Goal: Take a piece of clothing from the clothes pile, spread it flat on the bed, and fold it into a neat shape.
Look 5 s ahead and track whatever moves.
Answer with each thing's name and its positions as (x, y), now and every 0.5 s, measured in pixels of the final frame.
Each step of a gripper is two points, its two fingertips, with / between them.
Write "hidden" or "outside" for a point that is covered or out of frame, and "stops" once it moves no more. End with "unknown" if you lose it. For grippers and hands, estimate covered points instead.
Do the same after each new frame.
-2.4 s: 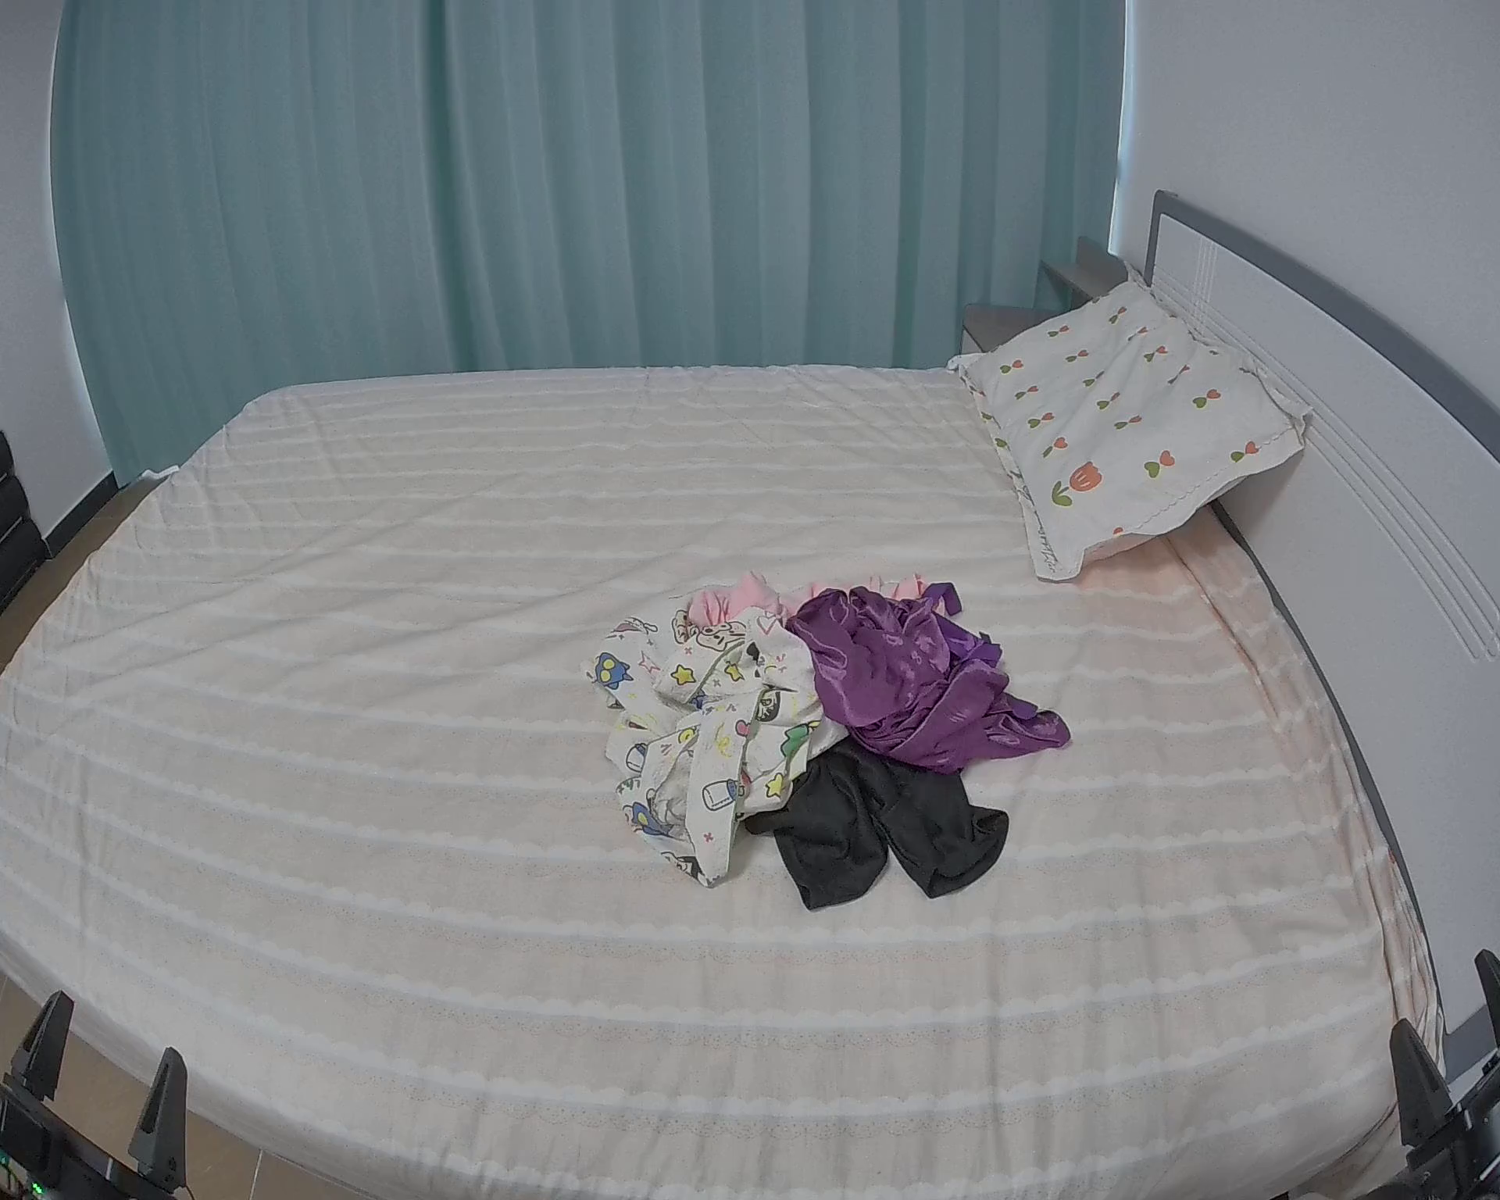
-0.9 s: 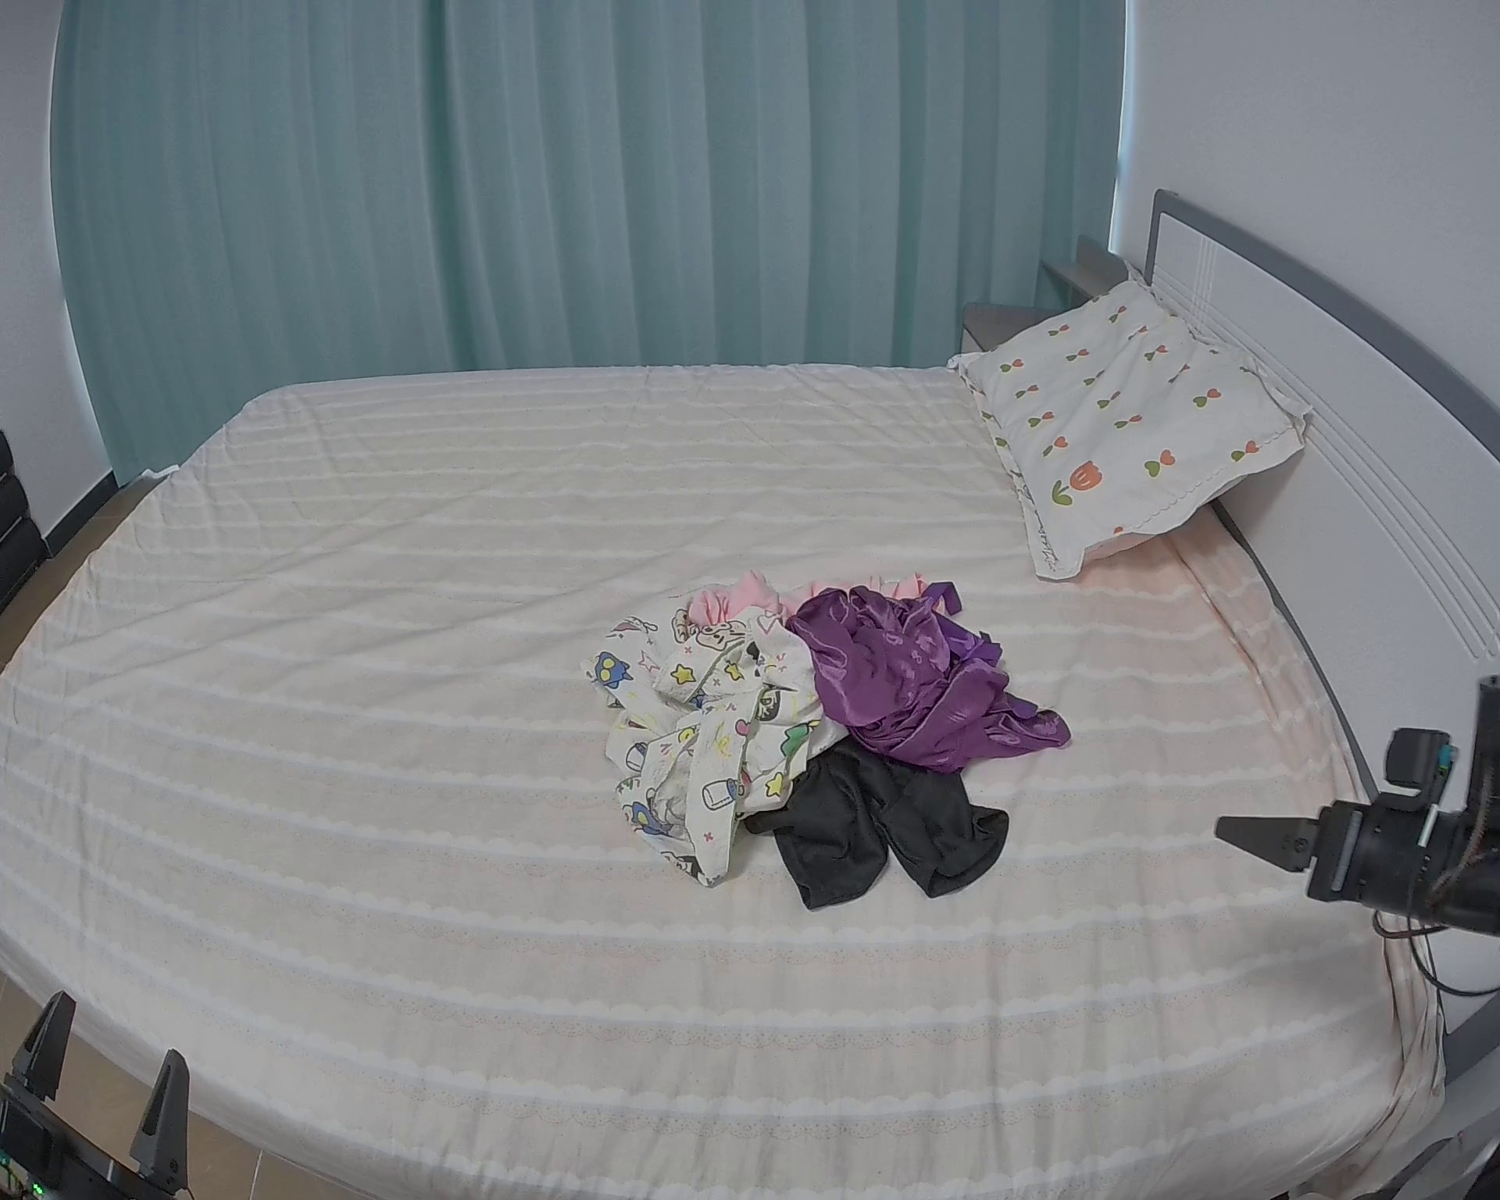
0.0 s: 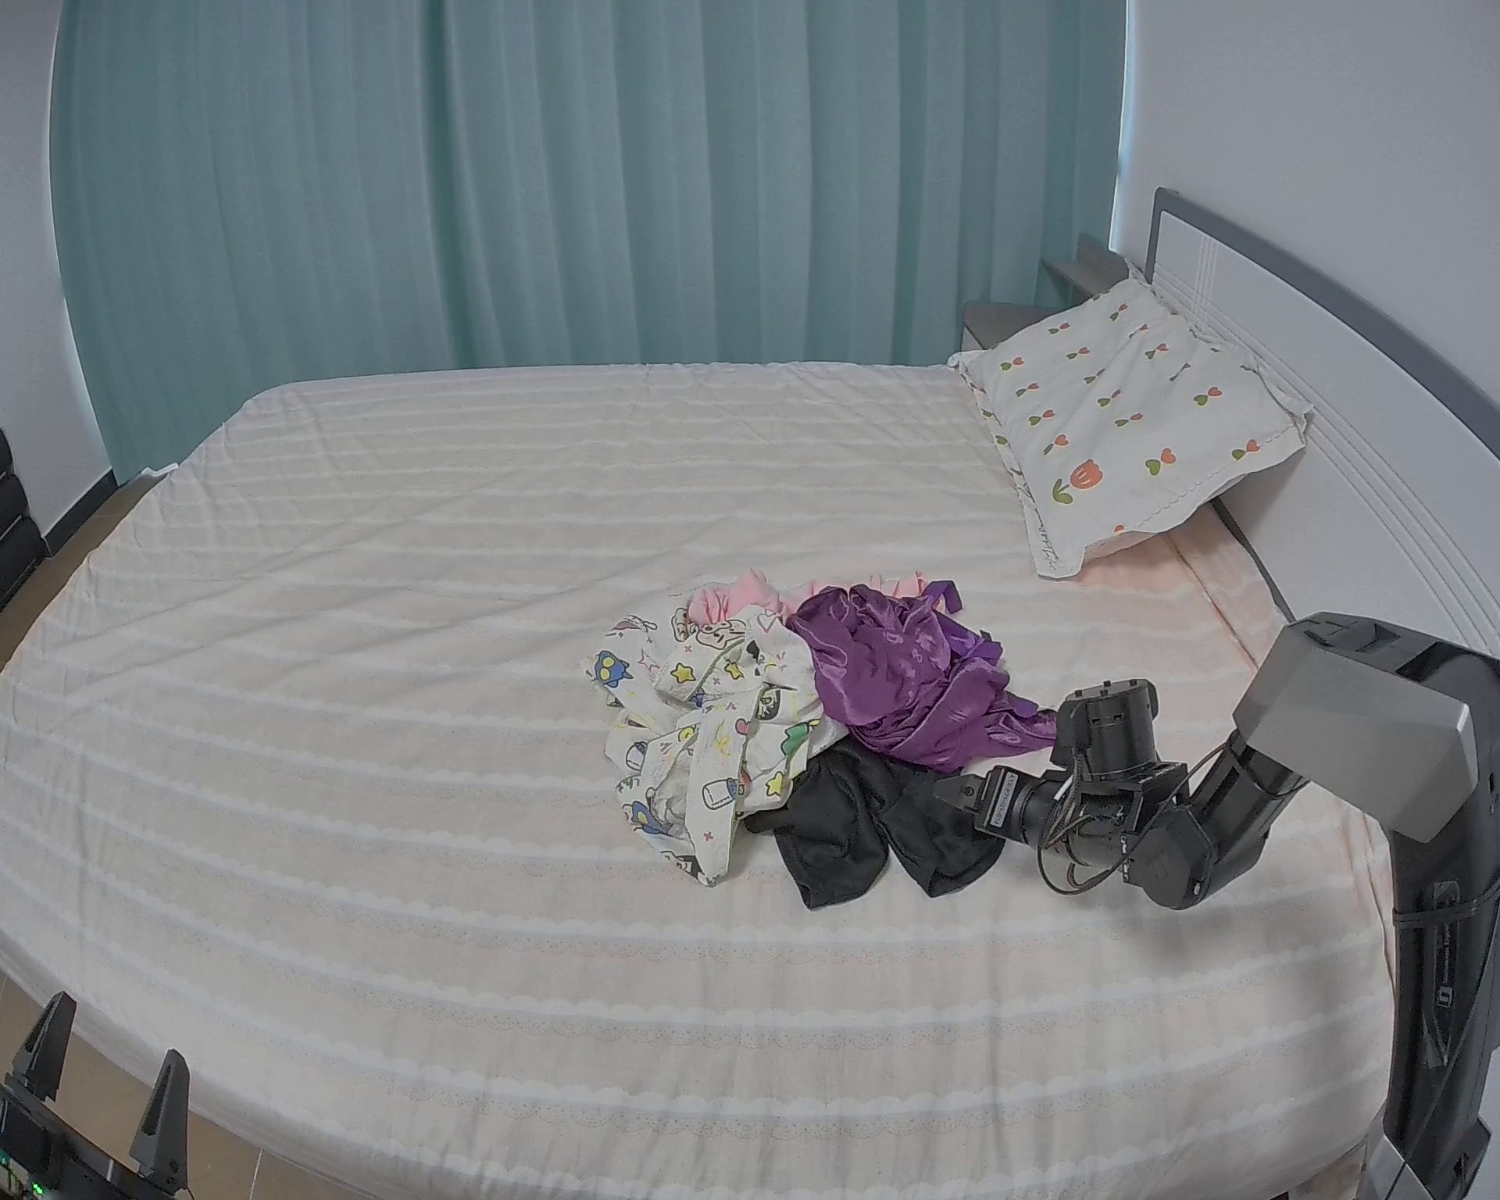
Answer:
robot's left gripper: (69, 997)/(174, 1052) (68, 997)/(173, 1052) (69, 997)/(174, 1053) (78, 1000)/(185, 1062) (60, 968)/(153, 1032) (230, 948)/(323, 1008) (451, 921)/(559, 920) (672, 903)/(781, 881) (758, 857)/(858, 833) (770, 859)/(868, 844) (803, 861)/(809, 860)
robot's right gripper: (943, 786)/(1024, 815) (912, 798)/(995, 823) (916, 819)/(965, 833) (945, 843)/(951, 846) (948, 825)/(953, 828) (950, 826)/(955, 829) (951, 820)/(956, 823) (954, 815)/(959, 818) stops

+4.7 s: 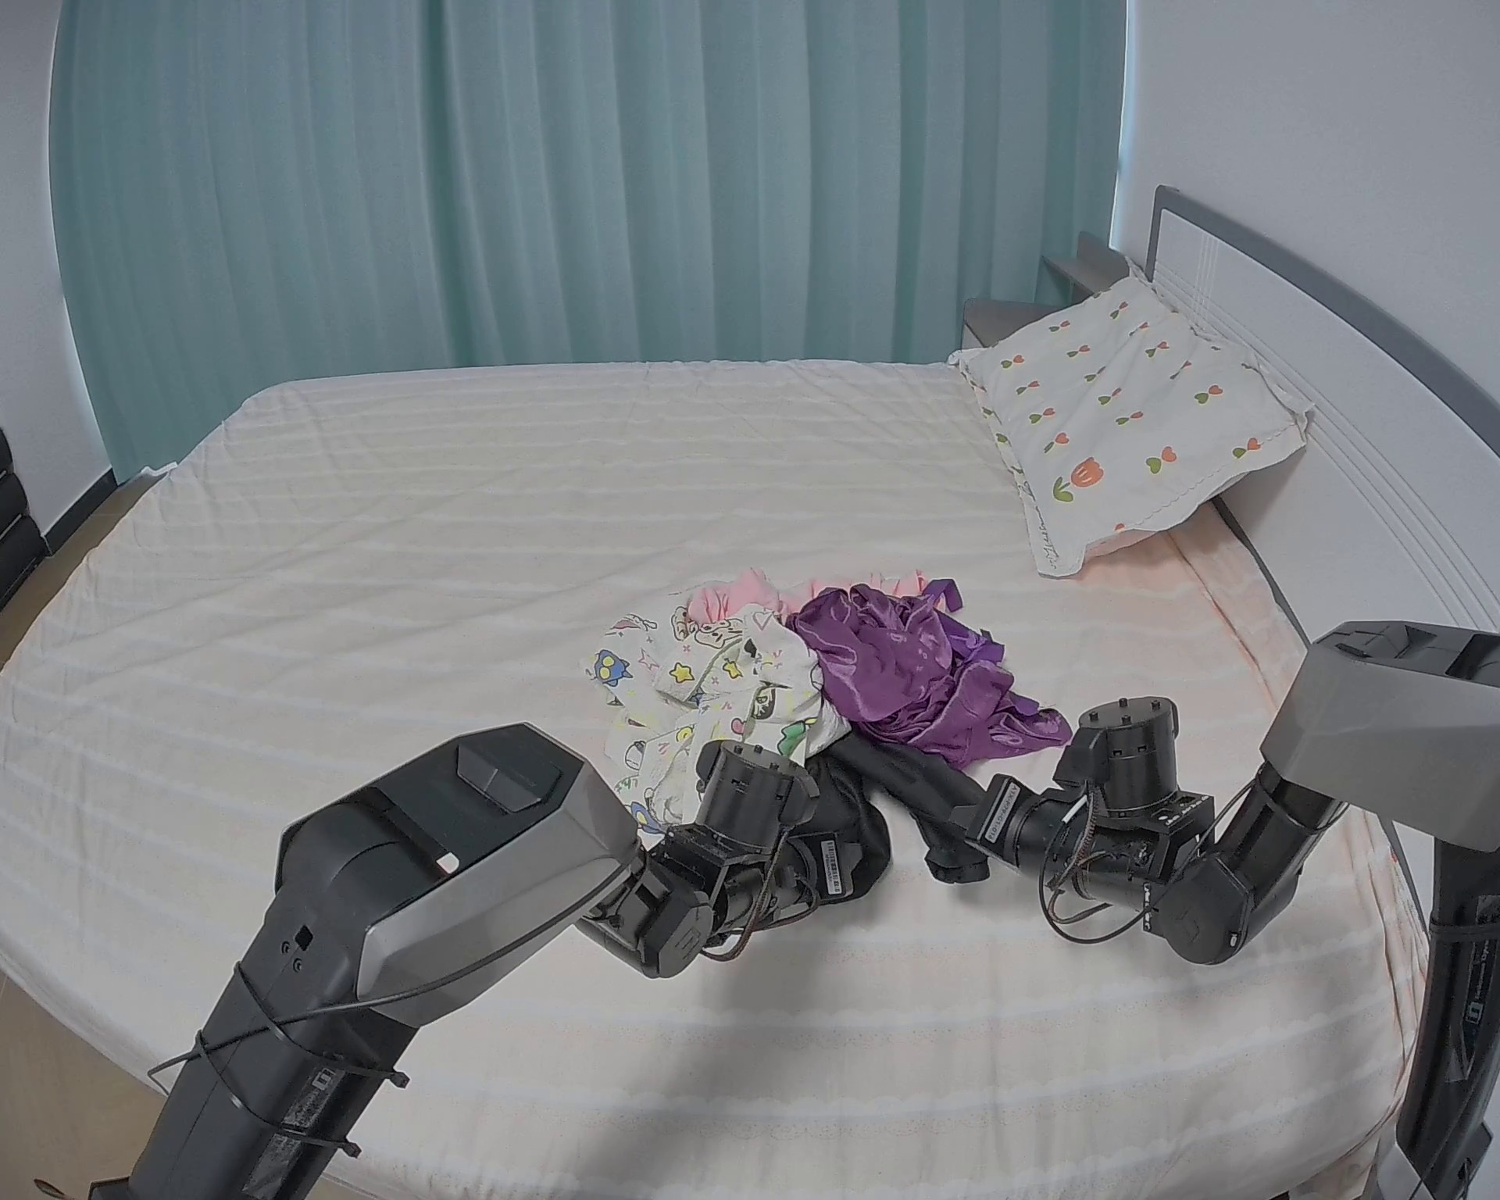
black T-shirt: (877, 797) (872, 802) (859, 753) (838, 725) (793, 773) (778, 798) (781, 802) (794, 803) (810, 797) (831, 779) (844, 773)
robot's left gripper: (791, 857)/(852, 849) (787, 870)/(793, 869) (738, 714)/(745, 711) (520, 513)/(526, 506) (476, 631)/(481, 625) (460, 716)/(465, 710) (453, 703)/(457, 698) (426, 687)/(430, 681) (418, 673)/(422, 667) (398, 618)/(402, 612) (389, 598)/(393, 591)
robot's right gripper: (957, 813)/(962, 816) (967, 811)/(972, 814) (1006, 719)/(1010, 723) (1112, 454)/(1114, 460) (1063, 561)/(1066, 567) (1041, 603)/(1044, 609) (1056, 610)/(1059, 616) (1063, 595)/(1065, 601) (1069, 567)/(1071, 573) (1081, 521)/(1083, 527) (1085, 480)/(1088, 486)

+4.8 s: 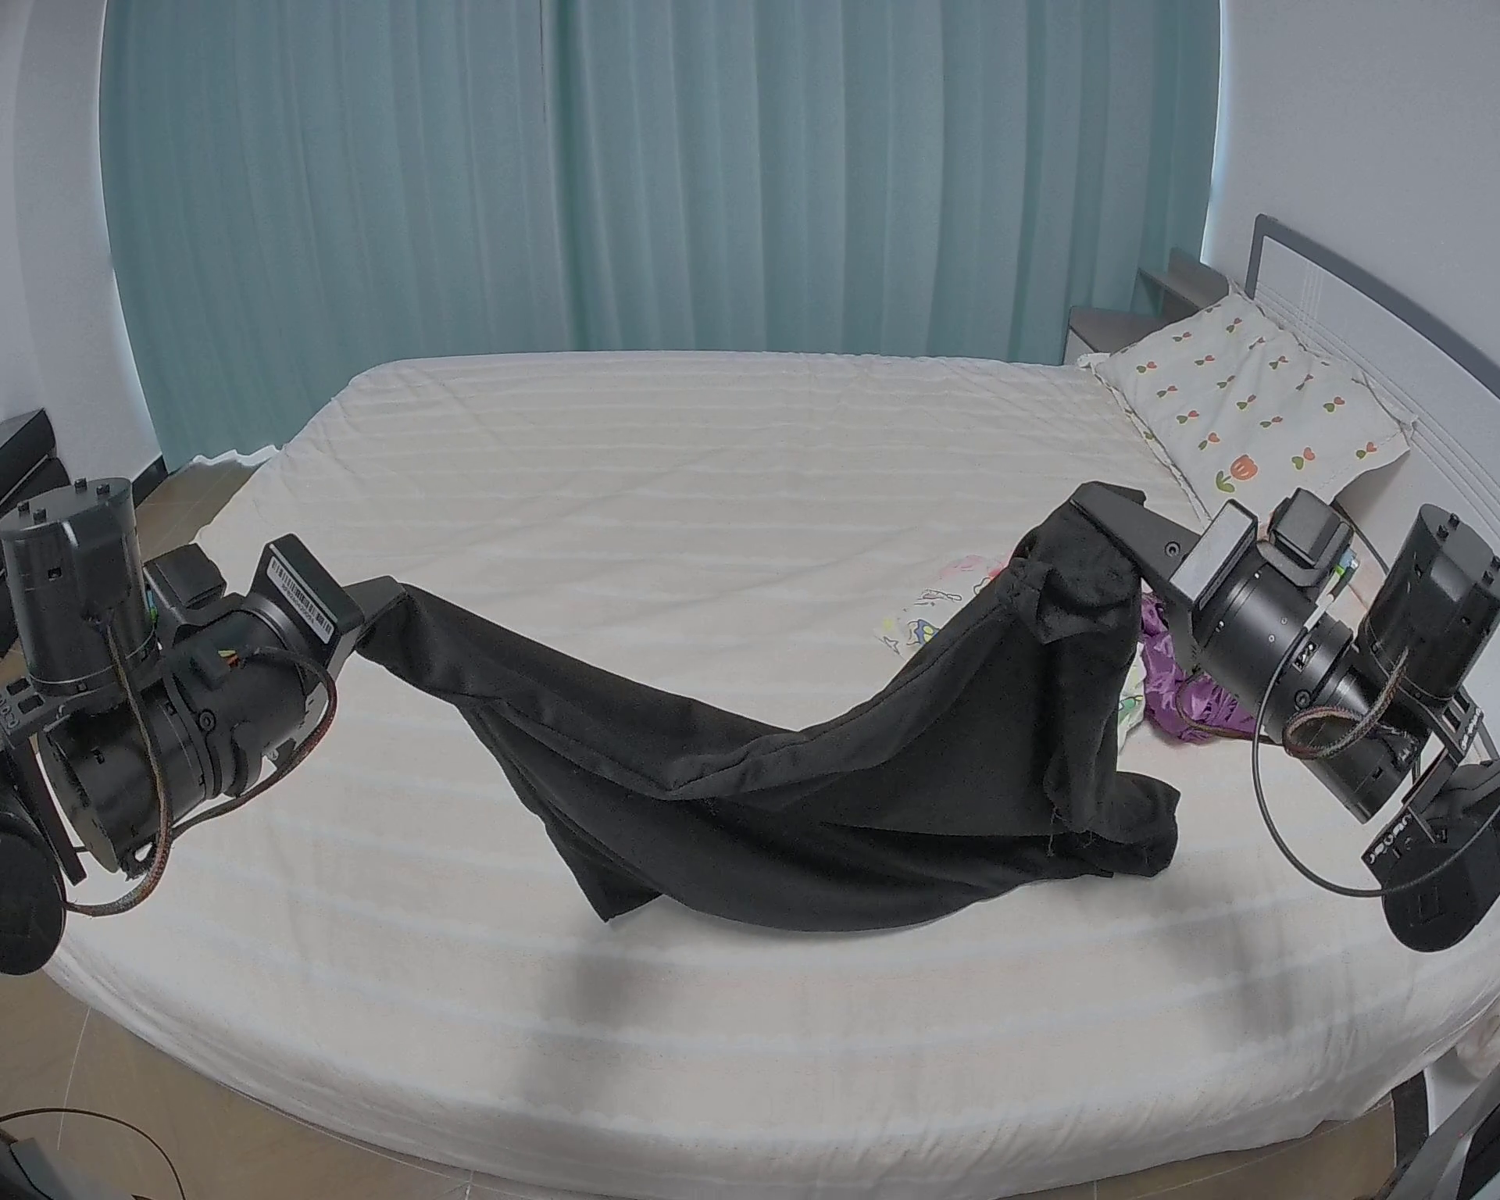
black T-shirt: (844, 769) (844, 780) (874, 828) (893, 850) (886, 858) (961, 830) (900, 820) (895, 843) (889, 866) (884, 888) (871, 888)
robot's left gripper: (391, 597)/(395, 590) (391, 607)/(395, 600) (456, 692)/(461, 685) (482, 756)/(487, 750) (478, 748)/(482, 742) (387, 631)/(389, 623) (461, 633)/(465, 626) (529, 607)/(534, 600) (570, 625)/(574, 620) (590, 638)/(595, 633) (550, 658)/(614, 578)
robot's right gripper: (1085, 493)/(1087, 499) (1063, 491)/(1065, 496) (1077, 550)/(1079, 555) (1099, 619)/(1102, 623) (1189, 619)/(1189, 624) (1397, 421)/(1391, 429) (1268, 383)/(1267, 390) (1198, 448)/(1199, 454) (1164, 489)/(1165, 495) (1132, 532)/(1133, 537) (1089, 511)/(1126, 577)

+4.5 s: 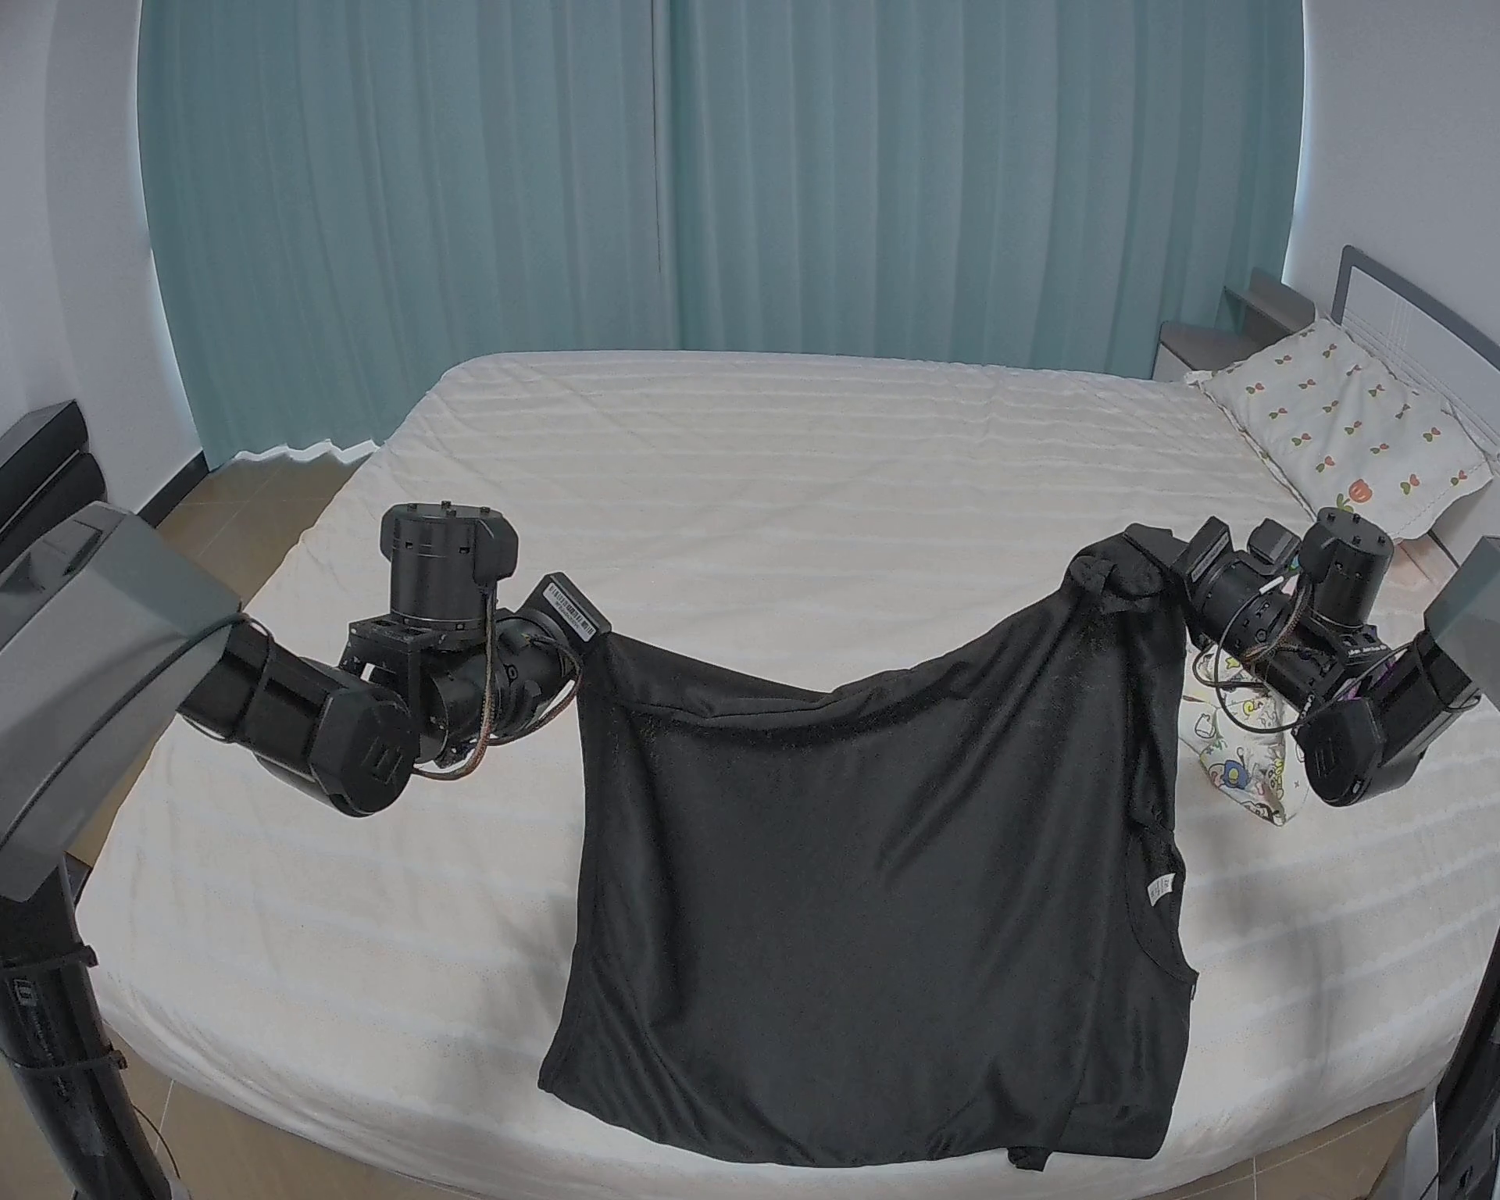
black T-shirt: (884, 888) (871, 888) (858, 888) (848, 888) (851, 896) (851, 898) (851, 898) (851, 898) (849, 856) (848, 838) (848, 834)
robot's left gripper: (590, 638)/(595, 633) (550, 658)/(614, 578) (521, 636)/(590, 569) (499, 625)/(570, 562) (527, 671)/(589, 591) (496, 594)/(532, 493) (465, 727)/(514, 633) (448, 918)/(515, 839) (451, 954)/(528, 890) (485, 922)/(565, 864) (488, 921)/(559, 874)
robot's right gripper: (1132, 532)/(1133, 537) (1089, 511)/(1126, 577) (1070, 596)/(1117, 653) (1074, 641)/(1123, 696) (1074, 671)/(1125, 724) (1081, 695)/(1131, 747) (1092, 740)/(1143, 791) (1126, 785)/(1171, 847) (1147, 824)/(1190, 893) stops

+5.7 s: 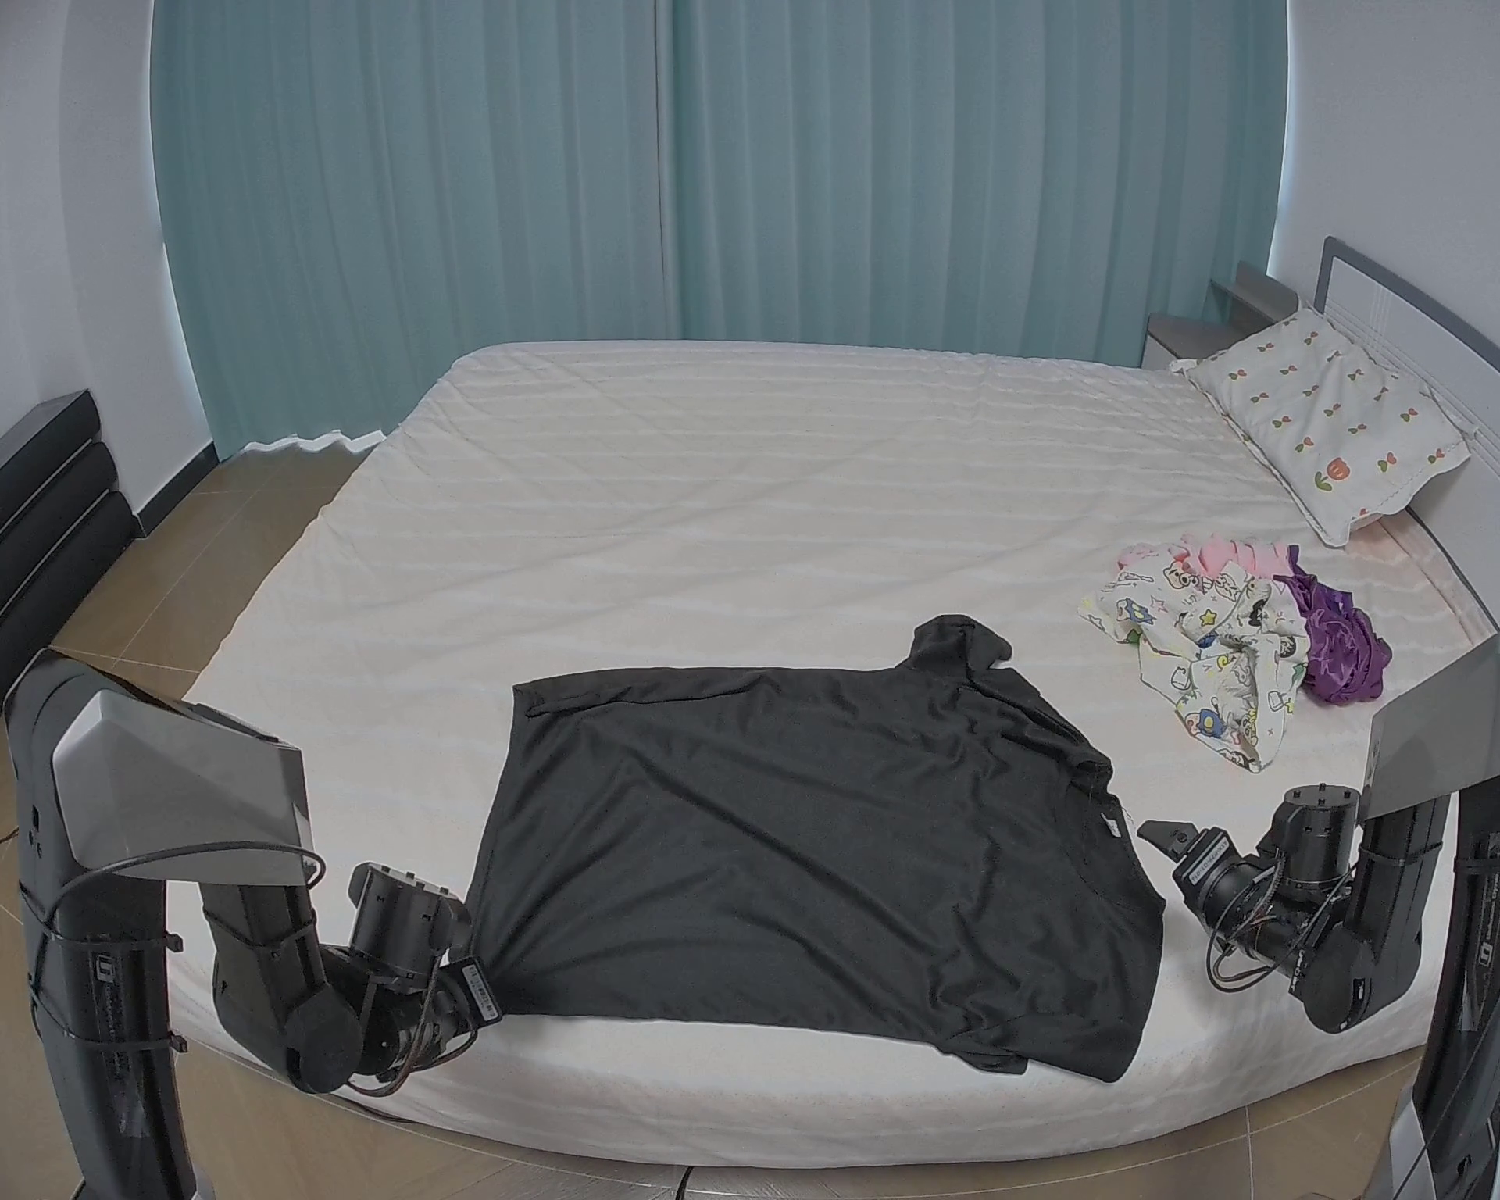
black T-shirt: (827, 846) (816, 867) (816, 867) (815, 864) (810, 845) (805, 827) (802, 816) stops
robot's left gripper: (460, 994)/(466, 992) (417, 1031)/(423, 1030) (421, 1024)/(426, 1022) (423, 998)/(429, 996) (428, 957)/(433, 955) stops
robot's right gripper: (1145, 828)/(1188, 896) (1144, 855)/(1195, 914) (1102, 956)/(1168, 992) (1112, 948)/(1120, 952) (1115, 837)/(1119, 840) (1070, 782)/(1122, 815) (1079, 831)/(1134, 864) (1034, 860)/(1093, 882) (1073, 833)/(1077, 835) (1063, 781)/(1097, 798) (1078, 822)/(1135, 851)

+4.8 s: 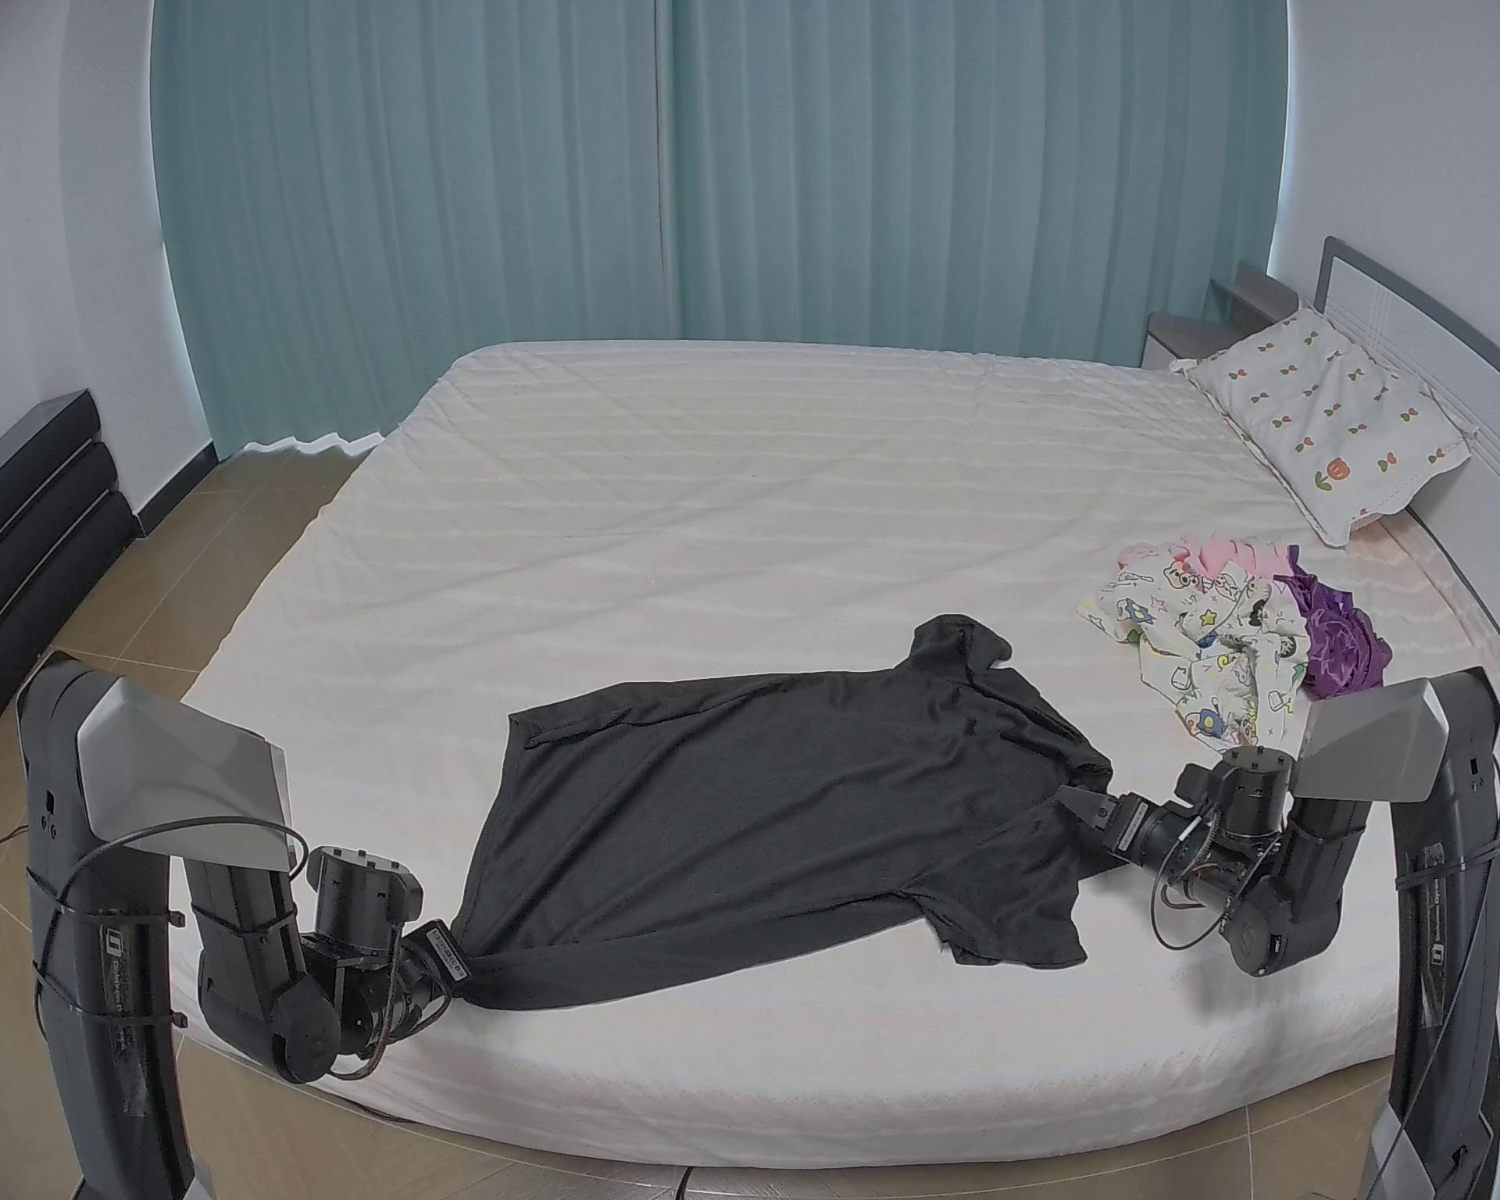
black T-shirt: (802, 811) (802, 811) (802, 811) (805, 825) (809, 841) (809, 872) (811, 888) (808, 888) (805, 890) (804, 907) (805, 943)
robot's left gripper: (434, 959)/(439, 956) (435, 956)/(440, 953) (438, 955)/(442, 952) (436, 956)/(441, 953) (420, 968)/(425, 966) (402, 1002)/(408, 1001) (407, 1036)/(412, 1036) (370, 1041)/(451, 1034) (356, 991)/(446, 963) (352, 948)/(431, 904) (352, 939)/(422, 884)
robot's right gripper: (1065, 789)/(1123, 818) (1061, 899)/(1123, 921) (1018, 921)/(1084, 937) (1064, 947)/(1067, 948) (1116, 1004)/(1119, 1004) (1137, 1066)/(1141, 1066) (1146, 1106)/(1150, 1105) (1109, 1121)/(1185, 1096) (1119, 974)/(1192, 978) (1117, 936)/(1181, 960) (1113, 949)/(1176, 975)

